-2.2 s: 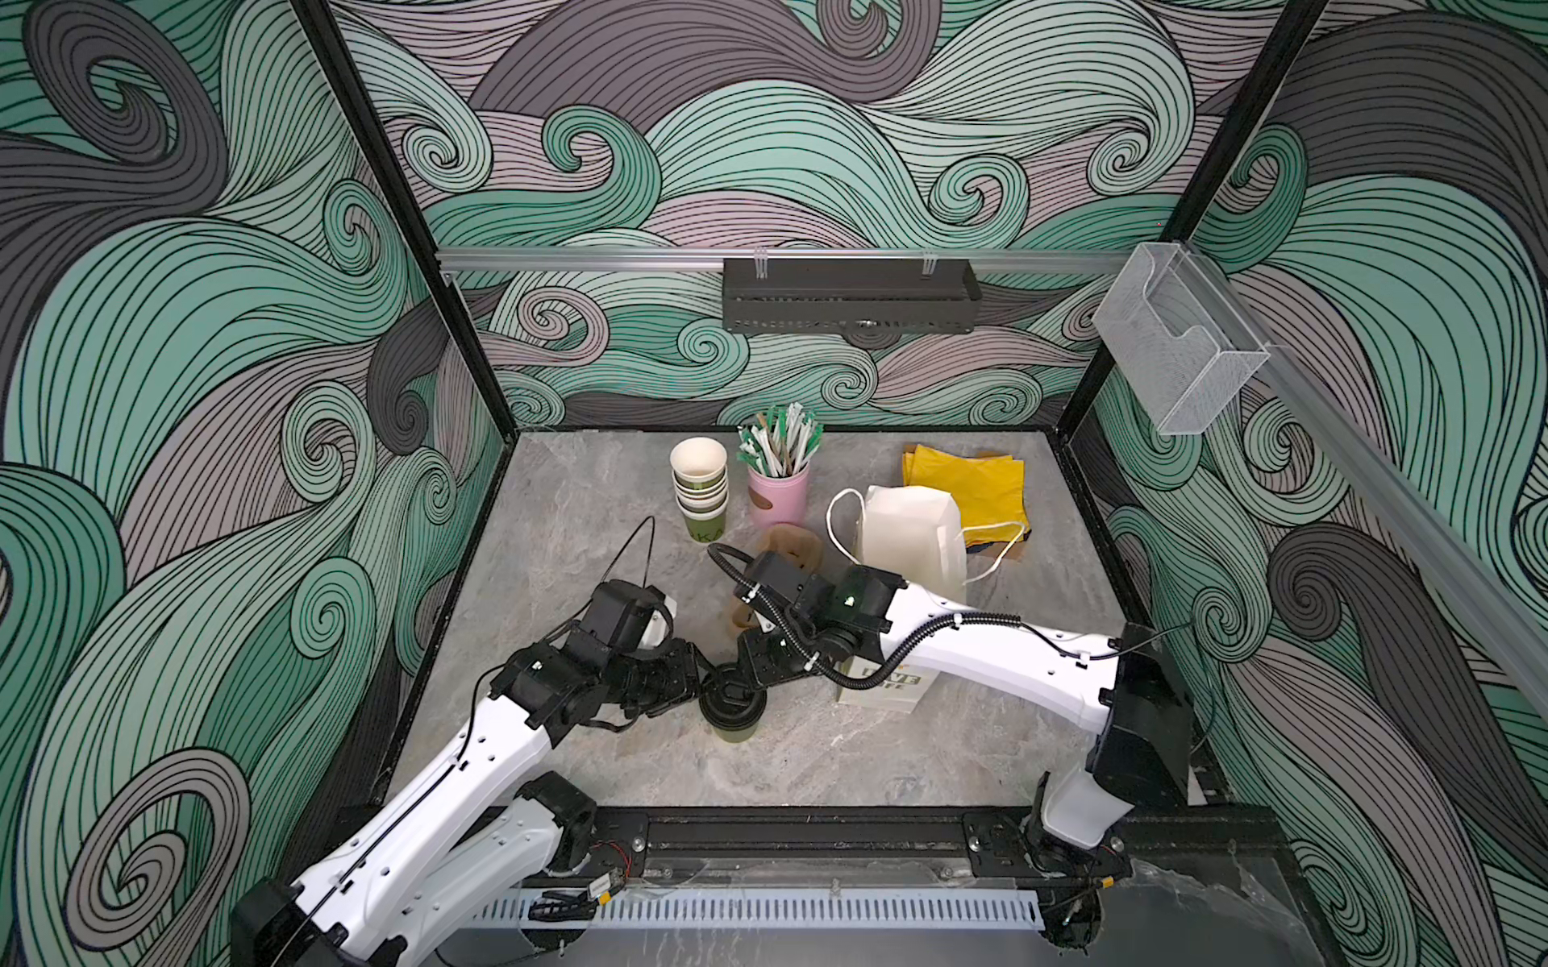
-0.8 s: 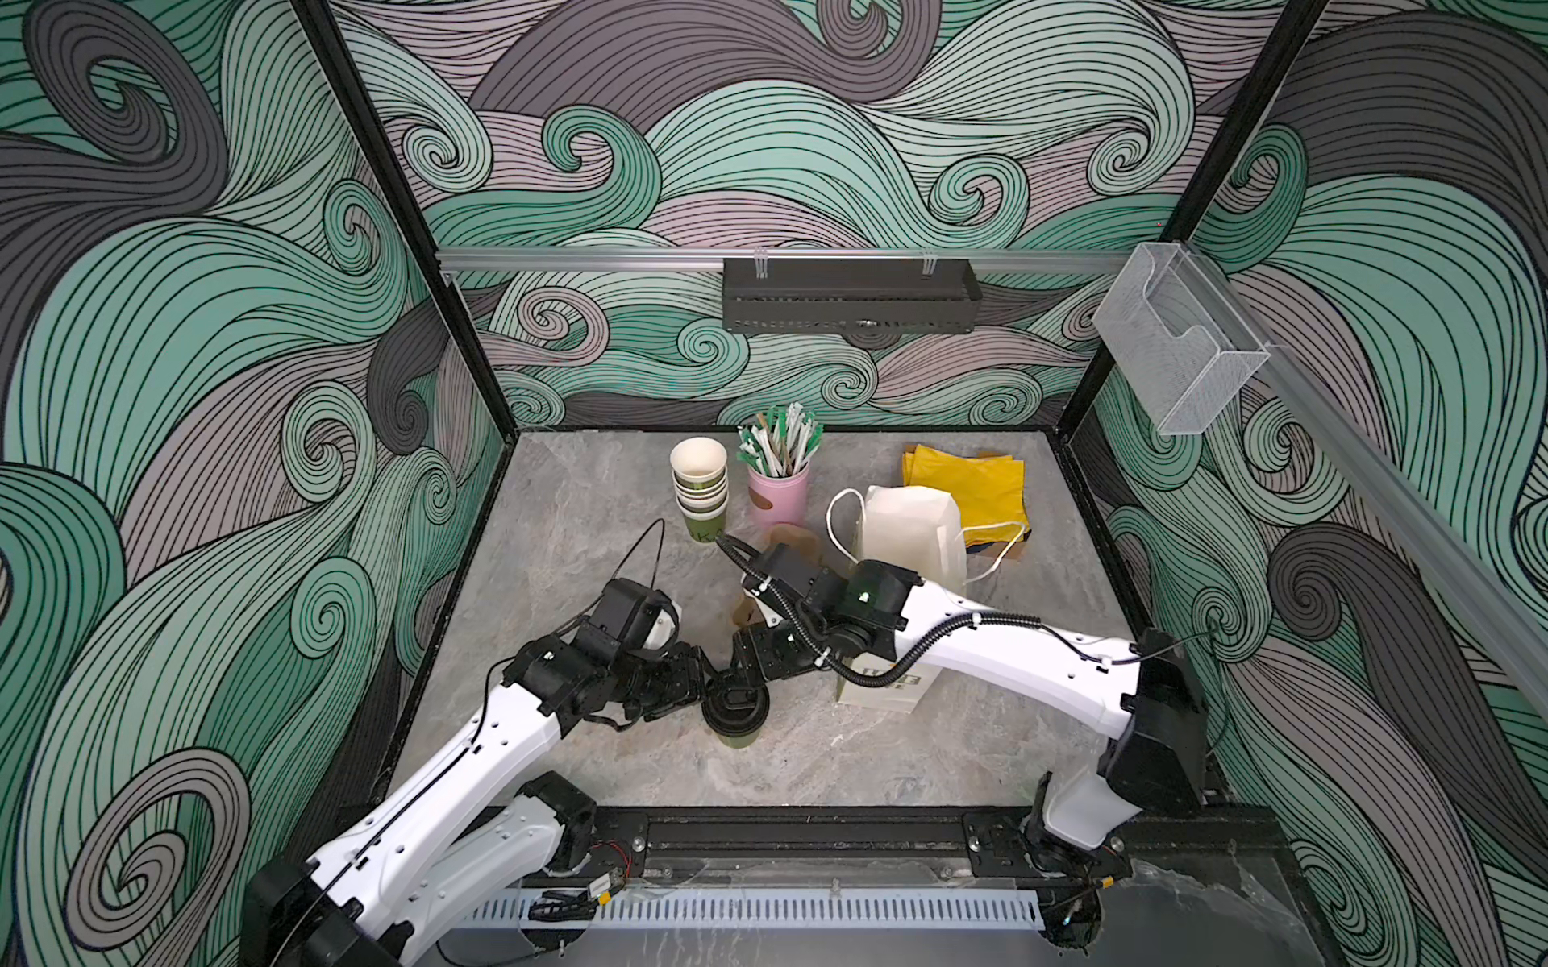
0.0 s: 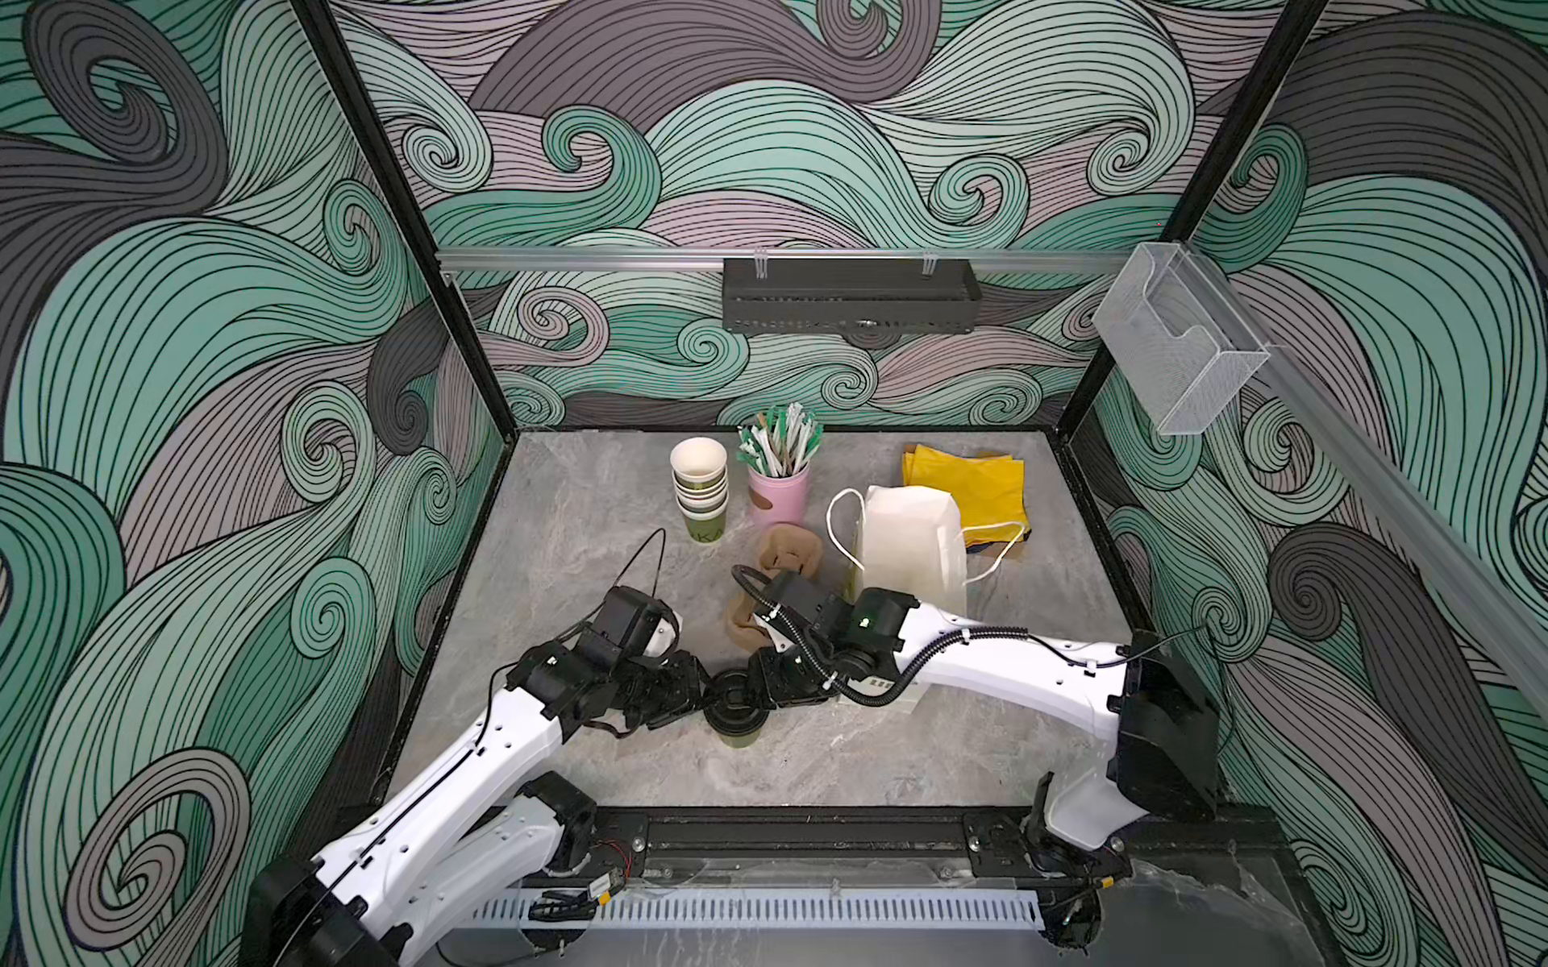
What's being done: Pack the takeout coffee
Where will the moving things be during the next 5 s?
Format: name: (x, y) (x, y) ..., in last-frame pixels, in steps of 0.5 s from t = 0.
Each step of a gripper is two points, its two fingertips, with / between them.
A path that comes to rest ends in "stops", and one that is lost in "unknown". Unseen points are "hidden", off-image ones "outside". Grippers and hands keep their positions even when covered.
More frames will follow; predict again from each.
left gripper: (704, 706)/(718, 679) (704, 706)/(718, 679) (704, 706)/(718, 679) (704, 706)/(718, 679) (704, 703)/(721, 677) (704, 703)/(721, 677) (704, 703)/(718, 677) (705, 690)/(718, 666) (706, 677)/(718, 655) (692, 595)/(701, 571) (685, 493)/(691, 474)
right gripper: (750, 687)/(767, 706) (750, 684)/(767, 706) (750, 684)/(767, 706) (747, 683)/(764, 704) (745, 682)/(762, 703) (745, 684)/(764, 703) (752, 694)/(767, 716) (745, 688)/(763, 710) (738, 682)/(759, 703) (753, 637)/(786, 674) (786, 605)/(824, 655)

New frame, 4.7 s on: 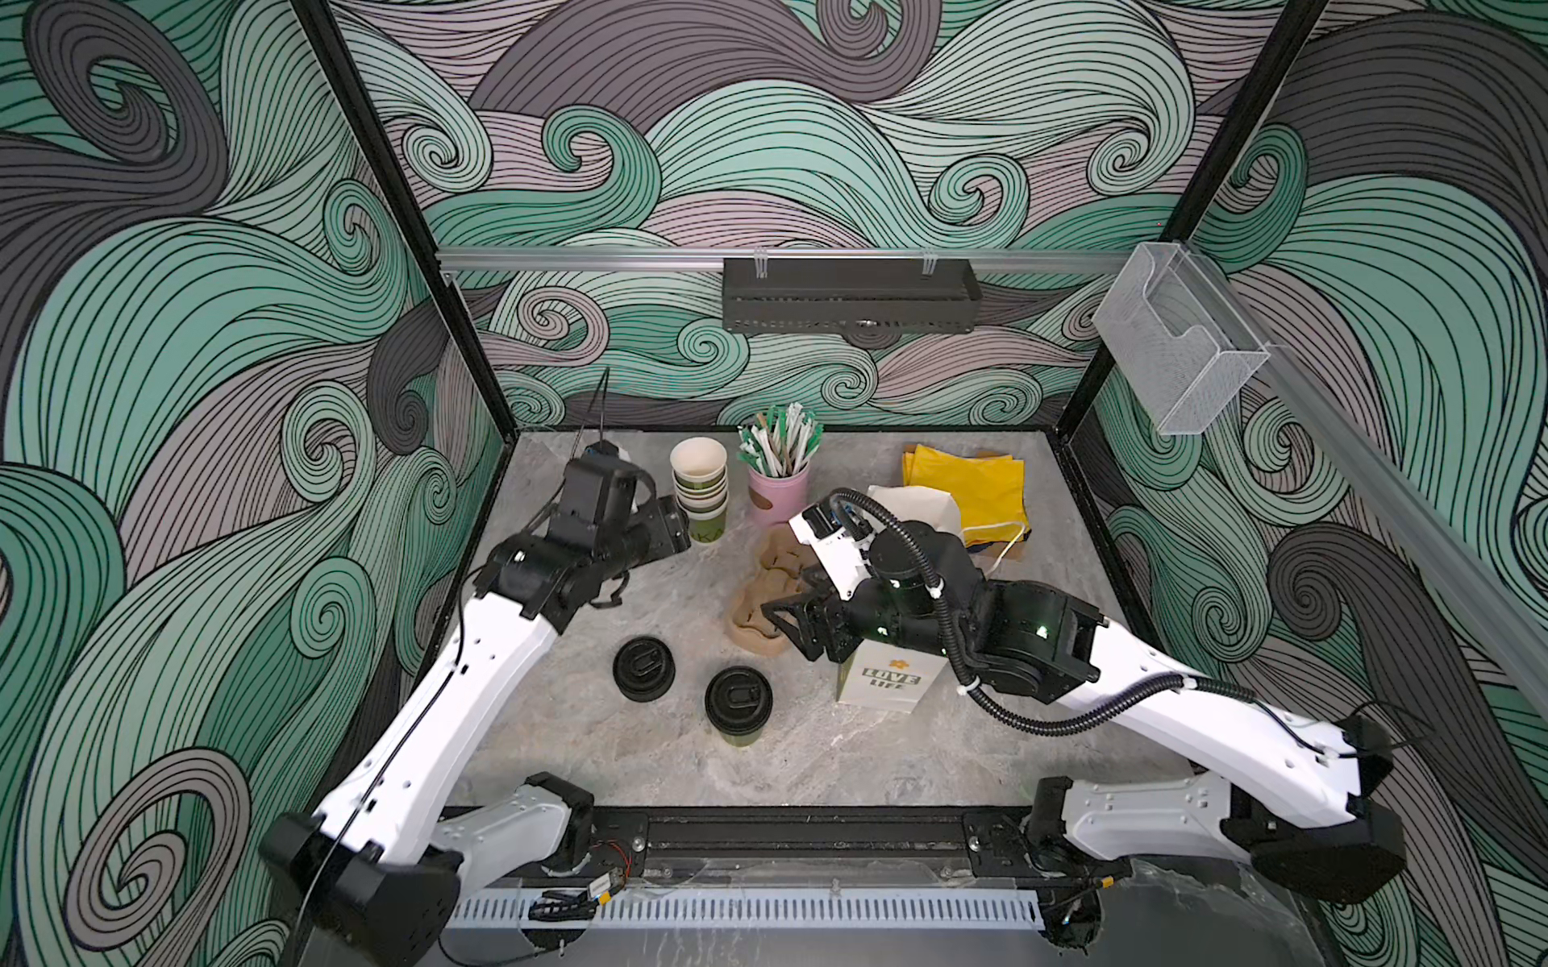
green paper cup: (699, 471) (699, 471) (699, 471) (700, 469) (701, 462) (697, 453) (688, 442) (652, 554) (643, 690) (662, 724) (673, 719)
left gripper: (682, 544)/(689, 517) (687, 459)/(692, 445) (682, 459)/(694, 447) (681, 456)/(691, 450) (680, 450)/(689, 445) (674, 443)/(683, 438) (665, 436)/(672, 430) (625, 548)/(632, 541) (615, 681)/(623, 674) (640, 719)/(651, 707) (661, 726)/(679, 702)
right gripper: (764, 609)/(805, 655) (801, 602)/(837, 655) (805, 604)/(842, 660) (805, 606)/(842, 660) (805, 607)/(842, 661) (805, 608)/(841, 664) (803, 611)/(840, 667) (791, 617)/(830, 672) (781, 622)/(820, 672) stops

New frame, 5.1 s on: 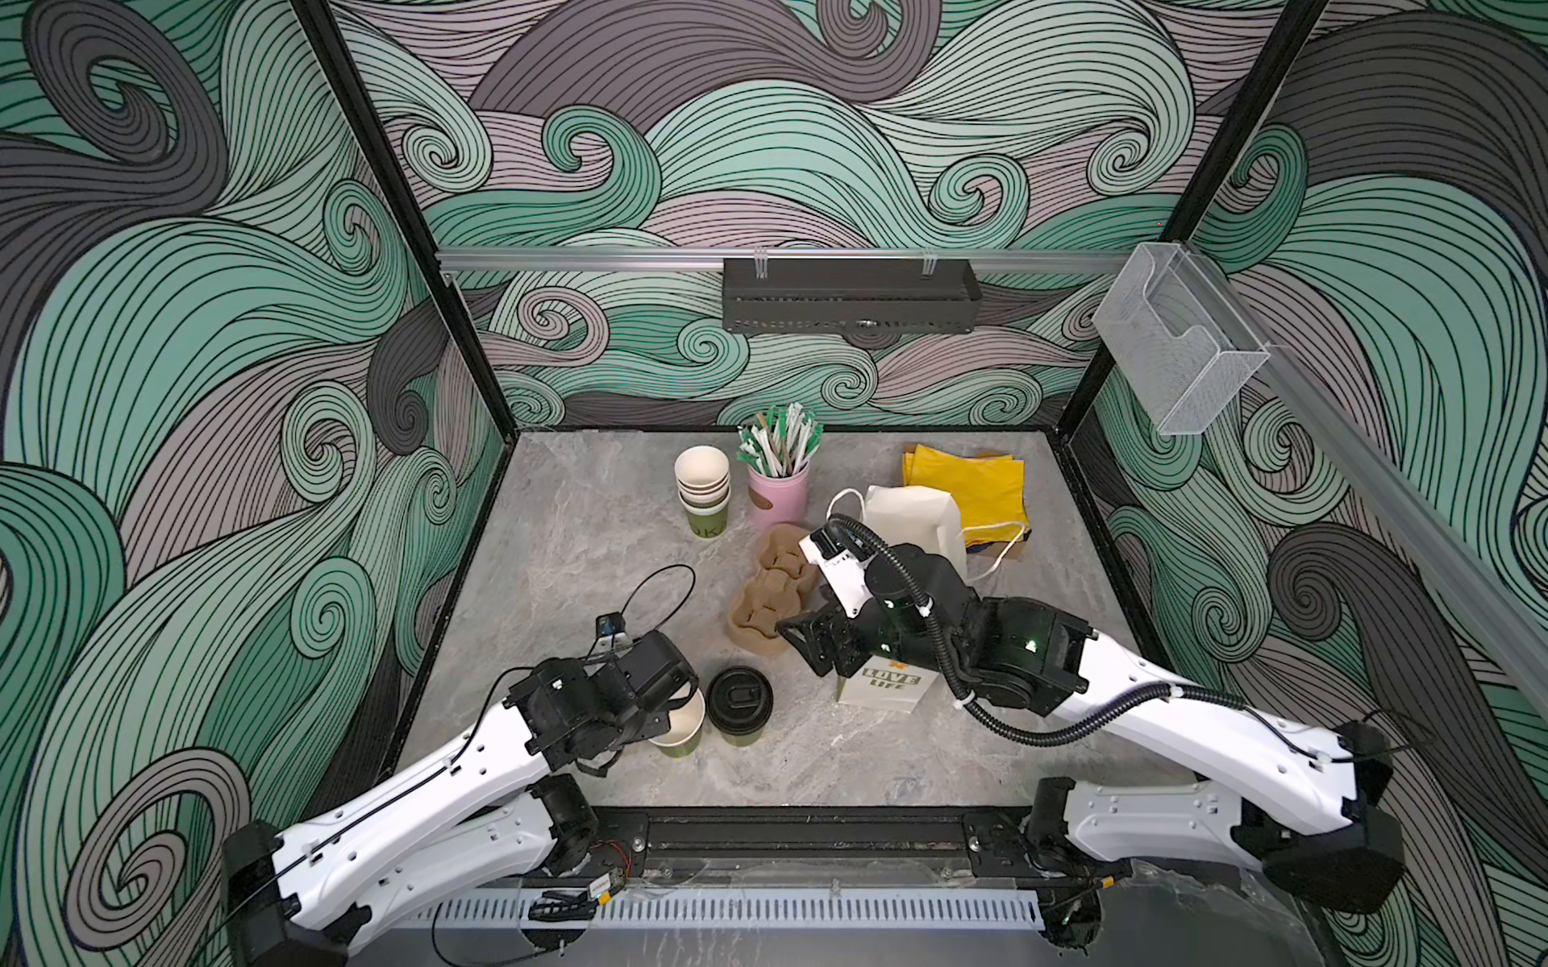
black plastic lid: hidden (643, 667) (643, 667) (643, 667) (643, 667) (643, 667) (643, 667) (642, 665) (633, 651) (620, 639) (618, 677)
left gripper: (665, 728)/(685, 701) (641, 711)/(665, 682) (623, 677)/(665, 658) (613, 668)/(676, 656) (612, 671)/(677, 659) (612, 674)/(677, 662) (613, 674)/(675, 664) (613, 672)/(671, 662) (604, 658)/(662, 645) (591, 646)/(649, 631) (588, 684)/(648, 668)

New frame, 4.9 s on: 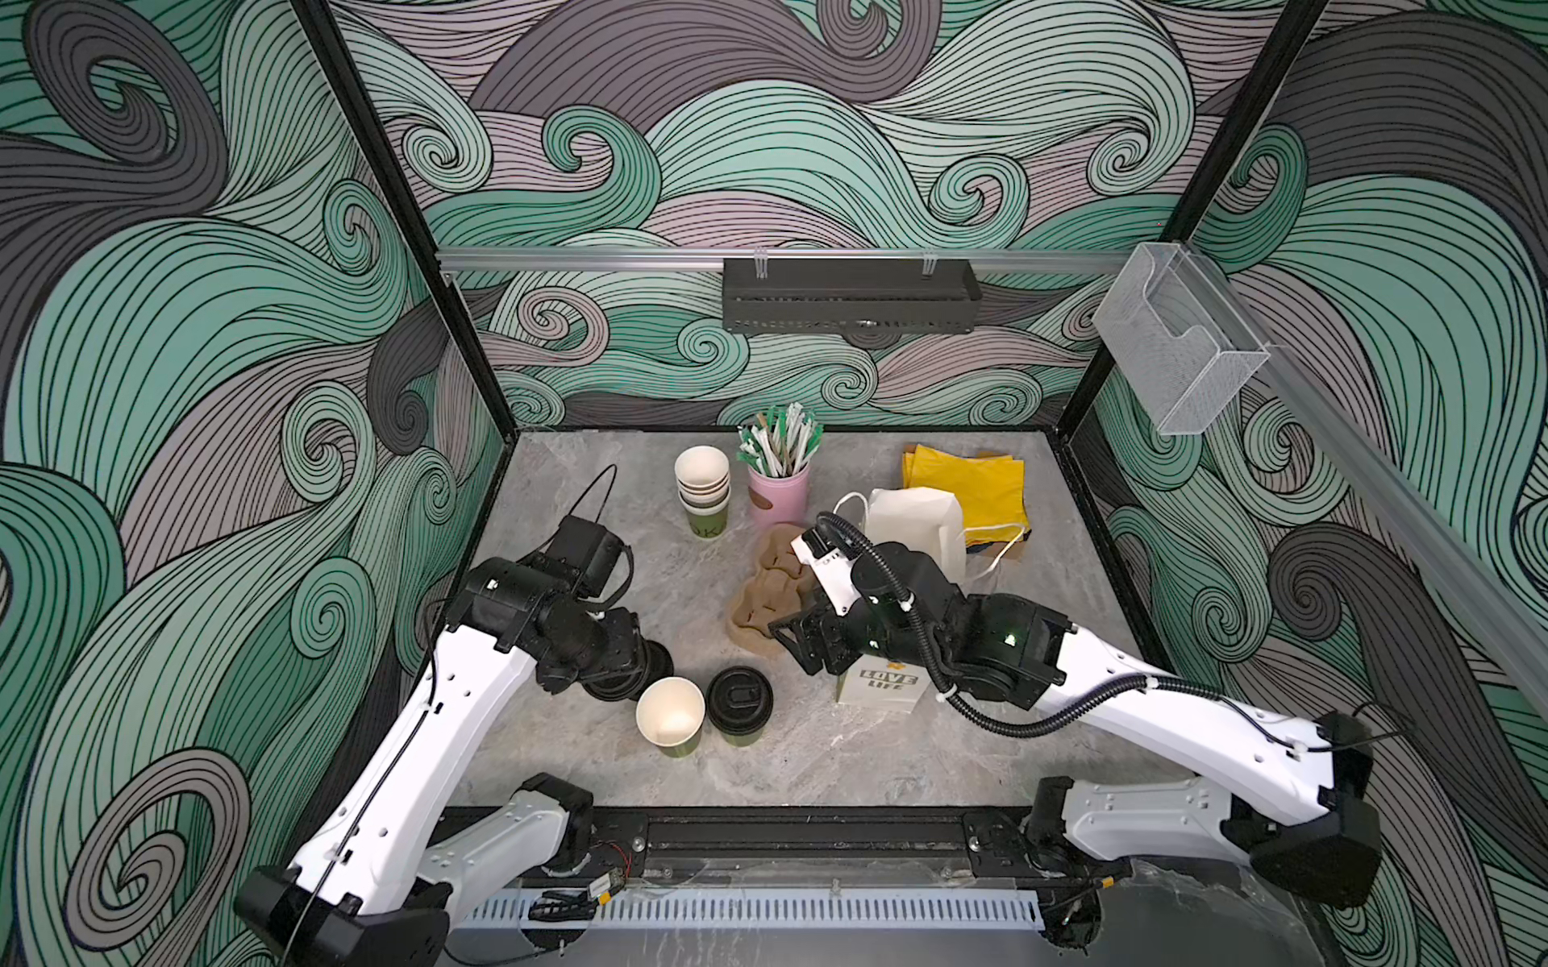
black plastic lid: (612, 670) (643, 708) (668, 711) stops
left gripper: (583, 677)/(641, 660) (609, 711)/(675, 701) (634, 708)/(699, 696) (636, 712)/(701, 700) (636, 713)/(703, 701) (636, 713)/(704, 701) (636, 714)/(704, 701) (633, 715)/(707, 701) (632, 713)/(708, 699) (624, 707)/(689, 692) (619, 725)/(635, 694)
right gripper: (769, 626)/(810, 674) (769, 624)/(810, 672) (769, 624)/(810, 672) (769, 625)/(810, 672) (769, 626)/(810, 672) (769, 626)/(810, 672) (769, 626)/(810, 673) (766, 626)/(808, 674) (765, 628)/(808, 674) (750, 633)/(793, 678) (699, 657)/(734, 695)

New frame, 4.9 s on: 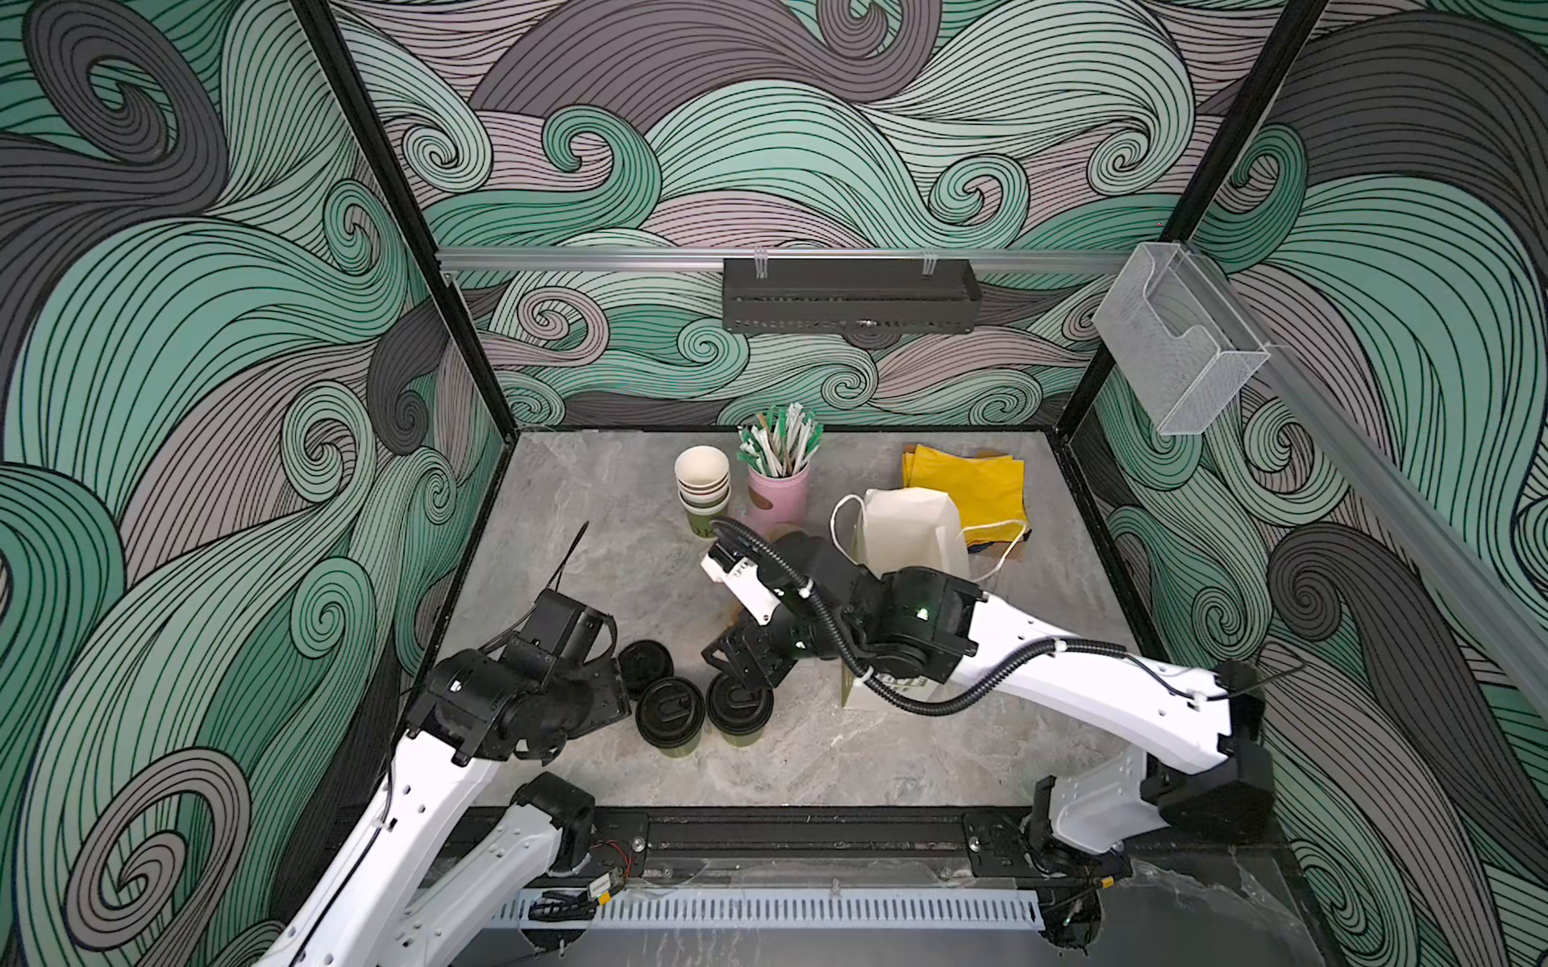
left gripper: (614, 723)/(631, 694) (636, 735)/(648, 696) (639, 732)/(649, 693) (638, 728)/(650, 691) (637, 726)/(650, 690) (643, 720)/(657, 686) stops
right gripper: (704, 653)/(743, 691) (677, 674)/(699, 708) (673, 660)/(702, 691) (666, 660)/(695, 691) (667, 659)/(696, 690) (662, 653)/(691, 686) (660, 650)/(689, 684) (660, 650)/(689, 684) (656, 646)/(685, 680) (662, 652)/(690, 685) (671, 661)/(698, 693)

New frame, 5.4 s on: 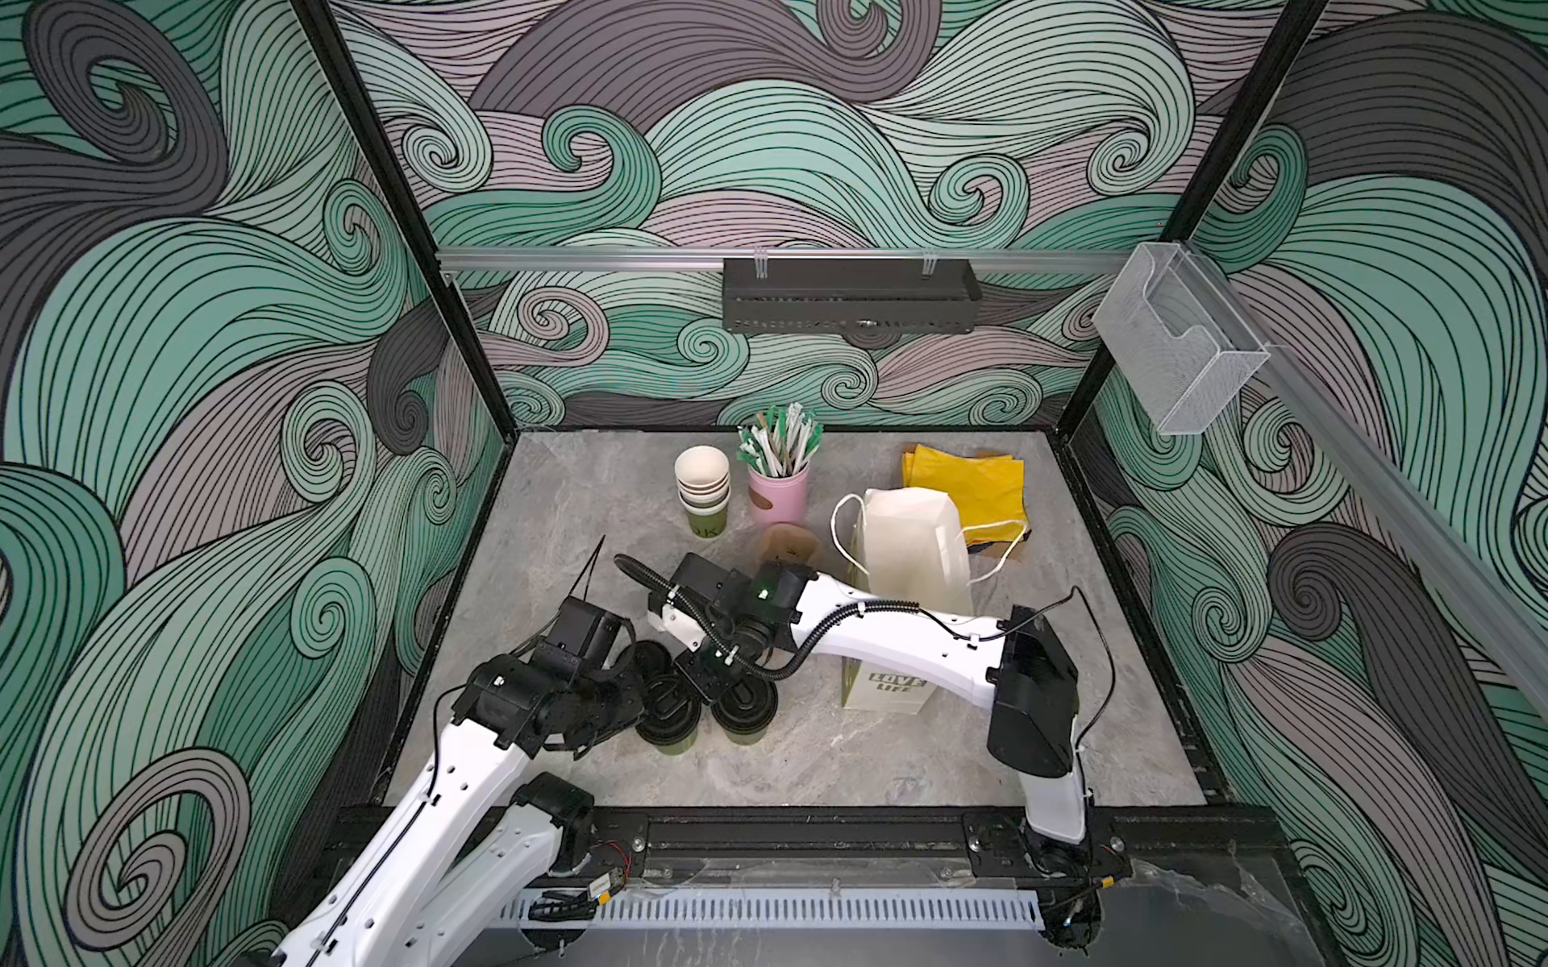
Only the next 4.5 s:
left gripper: (643, 718)/(655, 684) (643, 718)/(655, 684) (643, 718)/(655, 684) (643, 718)/(655, 684) (646, 715)/(658, 681) (648, 696)/(659, 664) (646, 658)/(654, 624) (625, 645)/(631, 611) stops
right gripper: (677, 667)/(704, 699) (677, 667)/(704, 701) (677, 667)/(704, 701) (677, 667)/(704, 701) (677, 661)/(705, 696) (680, 635)/(711, 673) (688, 589)/(711, 622) (686, 565)/(718, 601) (691, 560)/(727, 597) (700, 567)/(736, 601)

